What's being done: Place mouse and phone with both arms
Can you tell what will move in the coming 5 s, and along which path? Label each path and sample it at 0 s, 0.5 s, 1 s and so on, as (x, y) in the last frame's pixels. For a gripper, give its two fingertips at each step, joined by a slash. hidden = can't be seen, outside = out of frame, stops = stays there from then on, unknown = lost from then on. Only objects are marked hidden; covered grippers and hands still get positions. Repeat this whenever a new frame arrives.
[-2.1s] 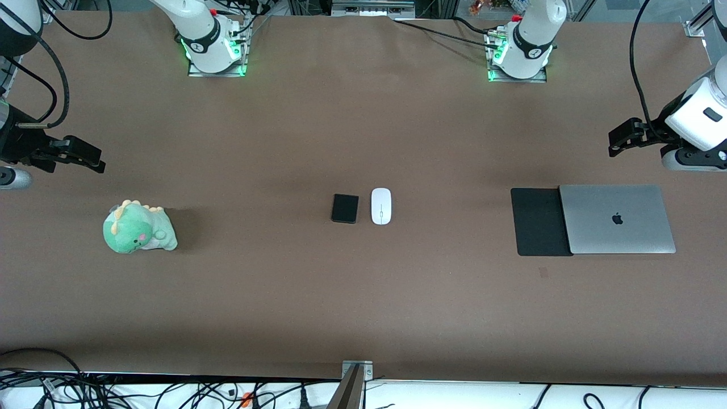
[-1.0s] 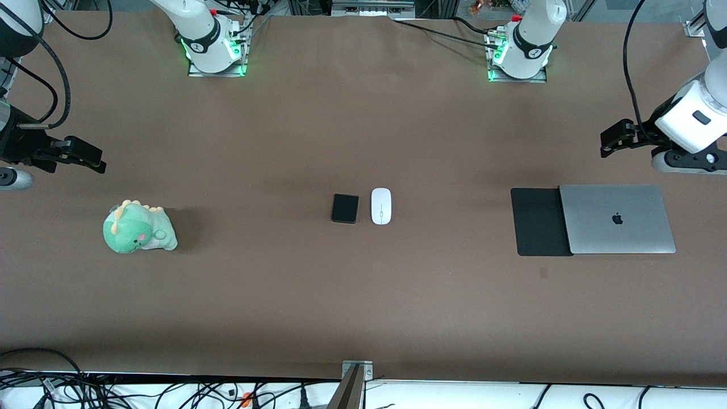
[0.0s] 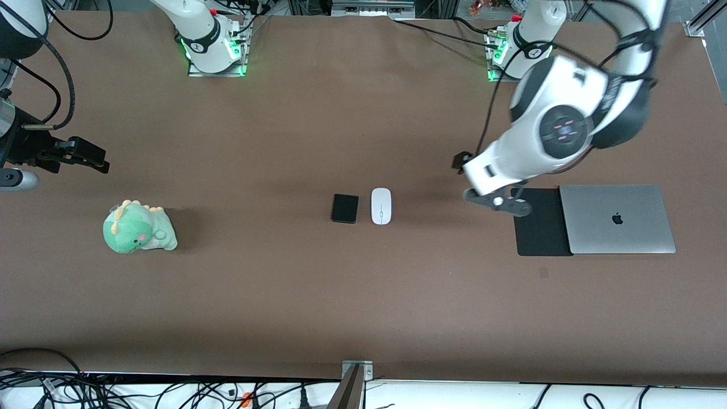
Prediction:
white computer mouse: (382, 206) (382, 206) (382, 206) hidden hidden hidden hidden (543, 213) (544, 220) stops
robot's left gripper: (461, 171)/(497, 180) (395, 213)/(427, 220) (372, 219)/(402, 226) (365, 212)/(394, 218) (368, 209)/(393, 214) (371, 211)/(389, 214) (428, 210)/(449, 209) (531, 224)/(552, 227) (531, 227)/(550, 230) (529, 226)/(557, 230) (550, 216)/(584, 221)
robot's right gripper: (61, 169)/(105, 169) (63, 169)/(107, 169) (65, 169)/(110, 169) (71, 170)/(115, 170) (76, 172)/(120, 171) (73, 172)/(118, 172) (74, 172)/(119, 172) (108, 173)/(150, 176) (191, 188)/(229, 195) (279, 200)/(313, 207) (317, 205)/(349, 209)

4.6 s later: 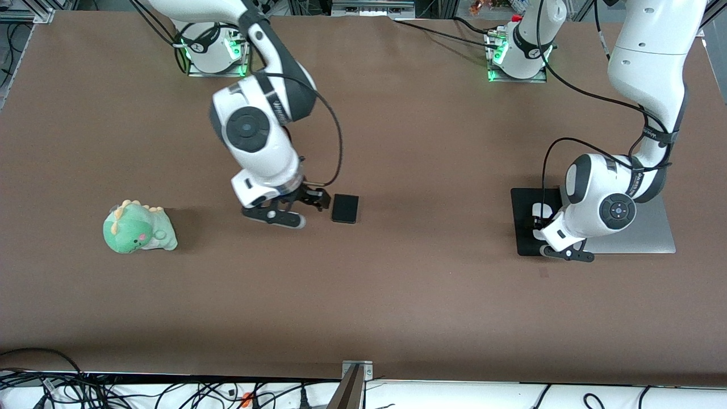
small black phone: (345, 208) (345, 208) (345, 208) (345, 208) hidden hidden hidden (224, 231) (211, 229) stops
robot's left gripper: (529, 226)/(558, 231) (554, 215)/(589, 219) (593, 200)/(636, 205) (619, 172)/(669, 173) (603, 145)/(650, 145) (599, 140)/(645, 140) (600, 139)/(646, 139) (607, 143)/(654, 143) stops
robot's right gripper: (285, 200)/(319, 207) (319, 206)/(350, 210) (327, 211)/(356, 214) (330, 209)/(357, 211) (326, 211)/(349, 213) (280, 235)/(306, 234) (227, 242)/(253, 241) (214, 233)/(238, 231) (197, 232)/(221, 230) (192, 233)/(222, 231) (147, 222)/(182, 222)

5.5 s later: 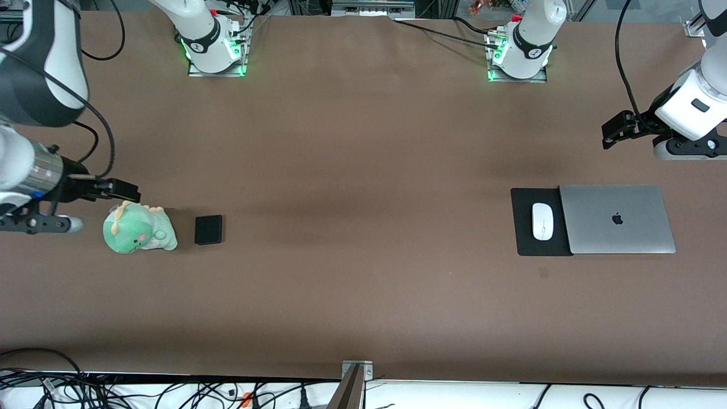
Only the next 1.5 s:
robot's right gripper: (98, 197)/(137, 198) (65, 188)/(106, 192) (47, 177)/(88, 181) (45, 183)/(88, 187)

